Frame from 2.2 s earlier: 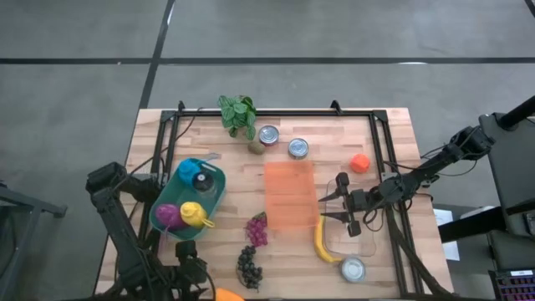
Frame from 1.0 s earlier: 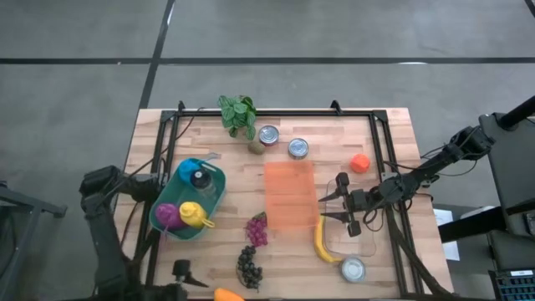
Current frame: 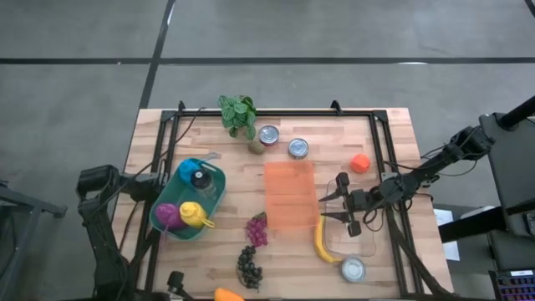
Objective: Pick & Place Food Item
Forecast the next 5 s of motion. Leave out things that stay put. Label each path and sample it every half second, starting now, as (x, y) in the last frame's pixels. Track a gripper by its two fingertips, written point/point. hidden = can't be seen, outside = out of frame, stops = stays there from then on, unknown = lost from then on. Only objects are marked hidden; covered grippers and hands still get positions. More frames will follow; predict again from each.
robot's left gripper: outside outside (191, 279)/outside (202, 289)/outside (210, 285)/outside (212, 287)/outside (197, 273)/(187, 298) (184, 237)/(181, 262) (208, 200)/(217, 216) (209, 198)/(221, 213) (213, 203)/(222, 216)

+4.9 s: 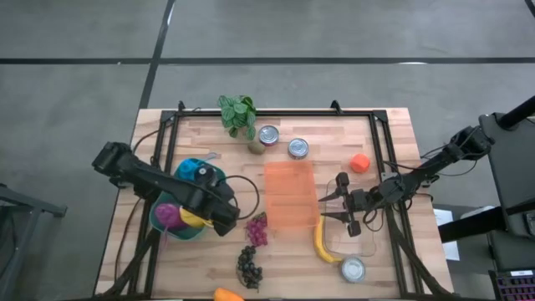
teal plastic bin: (188, 201) (188, 201) (188, 201) (188, 201) (188, 201) (188, 201) (188, 201) (191, 201) (193, 203) (200, 205) (208, 207)
blue bottle: (191, 174) (191, 174) (191, 174) (191, 174) (191, 174) (191, 174) (191, 174) (193, 175) (197, 176) (204, 177) (212, 178)
clear bottle with black lid: (206, 180) (206, 180) (206, 180) (206, 180) (206, 180) (206, 180) (206, 180) (209, 180) (212, 181) (219, 182) (228, 183)
purple bottle: (171, 217) (171, 217) (171, 217) (171, 217) (171, 217) (171, 217) (171, 217) (171, 217) (174, 218) (181, 220) (189, 222)
yellow bottle: (193, 214) (193, 214) (193, 214) (193, 214) (193, 214) (193, 215) (192, 216) (193, 217) (196, 218) (204, 220) (211, 223)
robot's left gripper: (212, 202)/(222, 215) (210, 201)/(221, 213) (203, 195)/(216, 206) (208, 207)/(220, 217) (210, 201)/(222, 211) (212, 200)/(224, 210) (210, 208)/(222, 217) (215, 210)/(226, 219) (218, 210)/(229, 220) (225, 213)/(236, 222) (234, 214)/(245, 225)

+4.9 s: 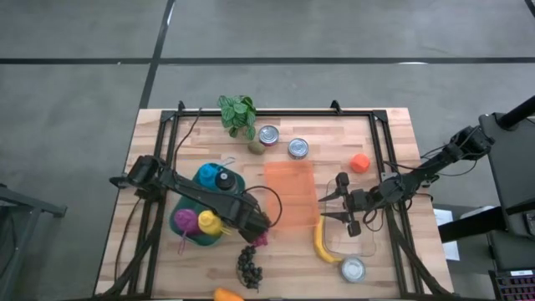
robot's left gripper: (232, 214)/(243, 224) (234, 214)/(244, 225) (224, 203)/(236, 213) (221, 214)/(226, 232) (207, 285)/outside outside outside (232, 299)/outside (235, 291)/outside (235, 293)/outside (235, 295)/outside

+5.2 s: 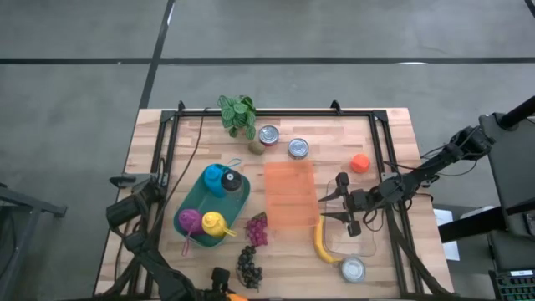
orange mango: (232, 299) (234, 293) (245, 269) (268, 225) (281, 199) (288, 194) (297, 198) (311, 201) (308, 196) (298, 196) (297, 200)
robot's left gripper: (235, 295)/outside (233, 299)/outside (244, 259)/(246, 276) (265, 214)/(269, 229) (281, 194)/(285, 206) (285, 191)/(289, 202) (299, 199)/(301, 212) (313, 196)/(316, 210) (309, 192)/(312, 205) (297, 191)/(301, 203) (296, 195)/(300, 207)

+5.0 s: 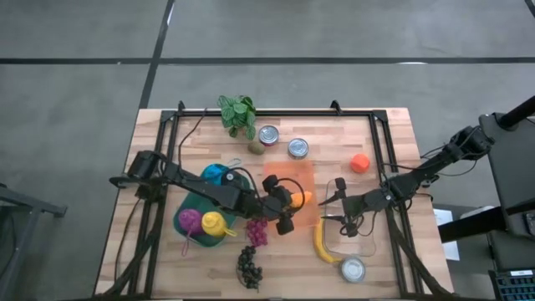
robot's left gripper: (296, 195)/(300, 207) (291, 197)/(295, 208) (288, 200)/(291, 211) (288, 201)/(292, 213) (287, 202)/(292, 217) (296, 198)/(300, 215) (281, 182)/(281, 203) (228, 176)/(226, 186) (201, 179)/(199, 183) (197, 183)/(197, 185) (202, 188)/(202, 189)

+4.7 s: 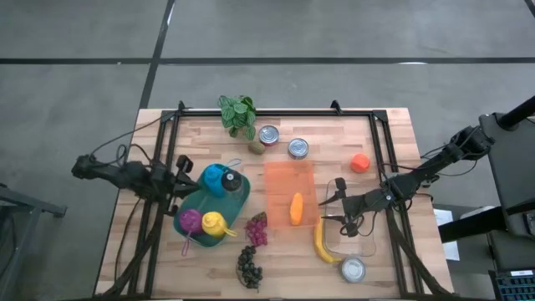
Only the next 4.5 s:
robot's right gripper: (321, 217)/(318, 206) (321, 217)/(318, 206) (321, 217)/(318, 206) (318, 204)/(318, 193) (318, 207)/(317, 196) (319, 217)/(319, 211) (307, 200)/(307, 187) (267, 212)/(264, 200) (258, 237)/(251, 226) (265, 255)/(255, 241)

